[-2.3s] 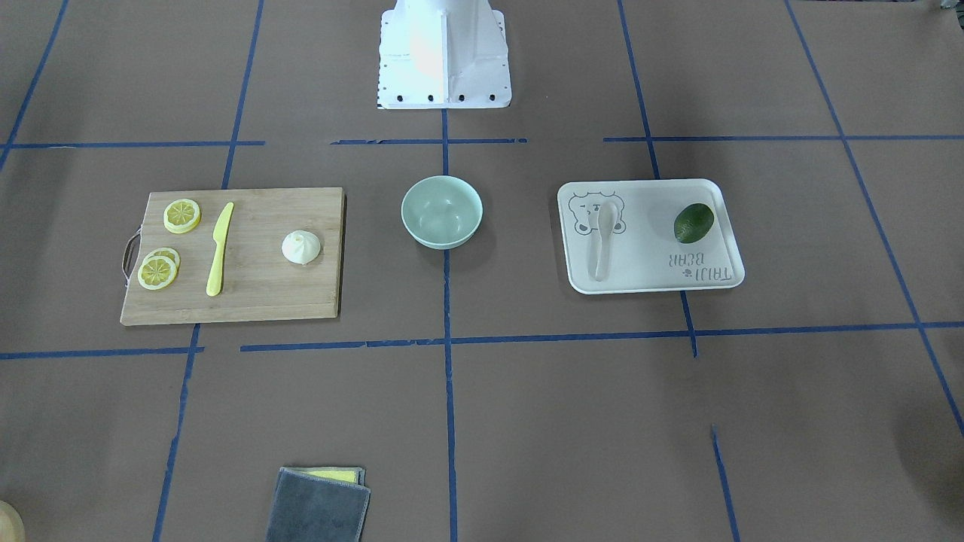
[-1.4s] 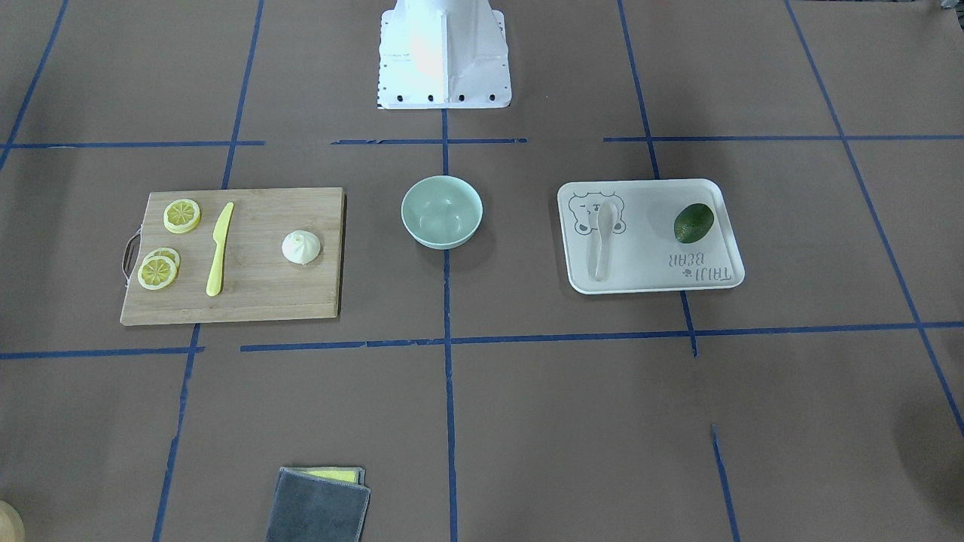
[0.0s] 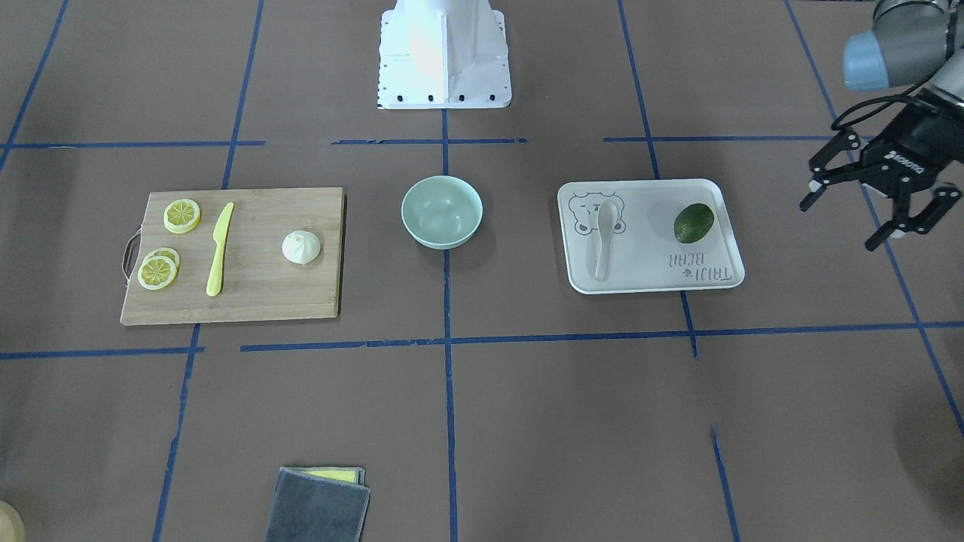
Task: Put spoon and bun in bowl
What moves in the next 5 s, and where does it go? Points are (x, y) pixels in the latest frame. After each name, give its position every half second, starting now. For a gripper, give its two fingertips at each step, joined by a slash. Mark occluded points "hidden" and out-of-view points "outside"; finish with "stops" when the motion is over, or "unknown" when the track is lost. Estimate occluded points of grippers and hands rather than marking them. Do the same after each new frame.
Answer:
white spoon: (604, 238) (604, 238) (604, 238) (604, 238) (604, 238) (604, 238) (563, 231) (512, 222) (488, 223) (468, 224) (450, 226)
robot's left gripper: (867, 247)/(805, 211) (741, 250)/(688, 228) (663, 256)/(613, 244) (633, 255)/(588, 245) (618, 258)/(581, 249) (603, 257)/(595, 255) (596, 248)/(587, 246) (525, 240)/(516, 242) (471, 235)/(463, 237) (479, 230)/(456, 235) (558, 222)/(502, 215)

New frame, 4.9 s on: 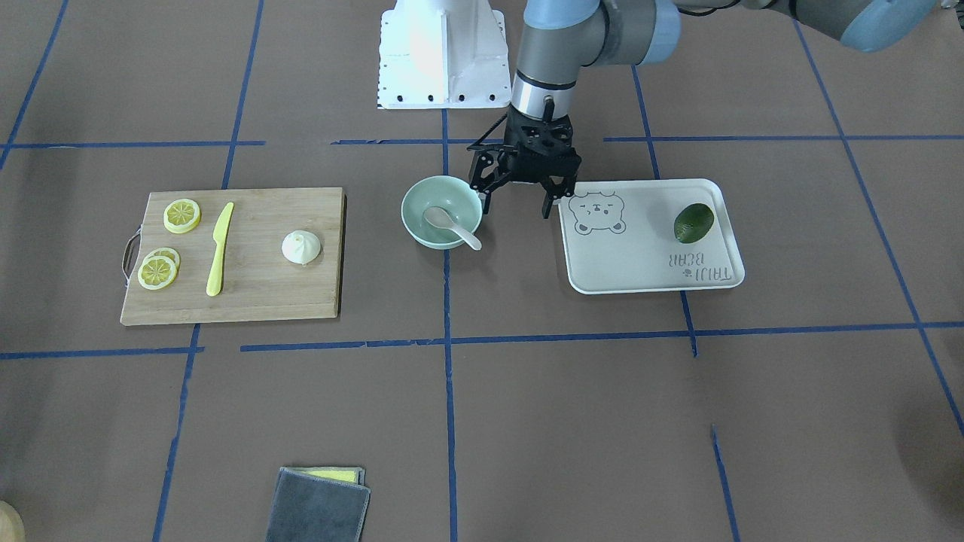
round white bun: (301, 247) (301, 247) (301, 247) (301, 247) (301, 247) (301, 247) (314, 245) (363, 237) (412, 228) (432, 218) (429, 211)
robot's left gripper: (541, 218)/(486, 214) (724, 267)/(659, 247) outside/(898, 227) outside outside stops
robot's right gripper: outside outside outside (102, 243)/(34, 272) (260, 233)/(200, 251) (304, 232)/(253, 246) (321, 228)/(282, 239) (322, 233)/(316, 235) (406, 211)/(401, 213) (447, 188)/(414, 196) (415, 193)/(357, 209)

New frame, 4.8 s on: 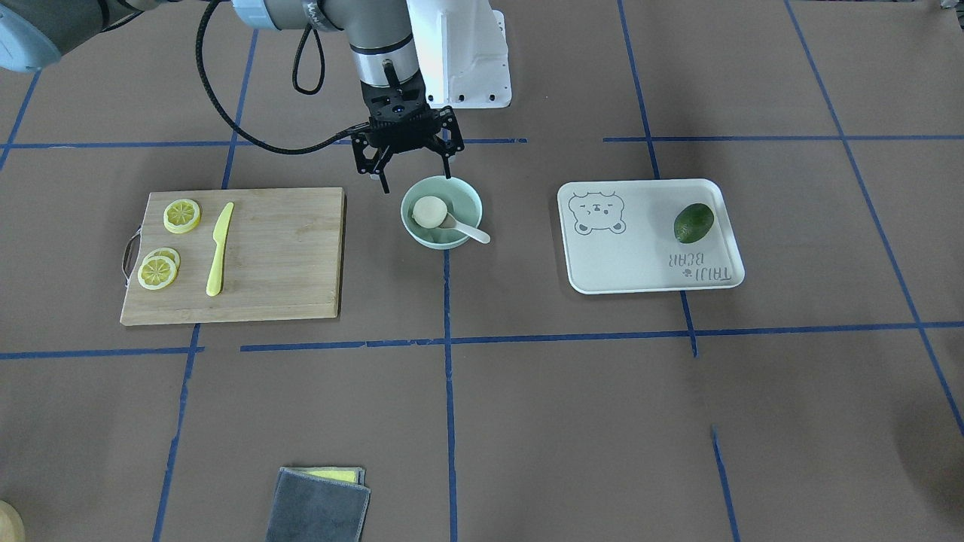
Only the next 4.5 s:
robot's right gripper: (443, 177)/(389, 191) (329, 237)/(264, 258) (100, 286)/(18, 321) outside outside outside stops

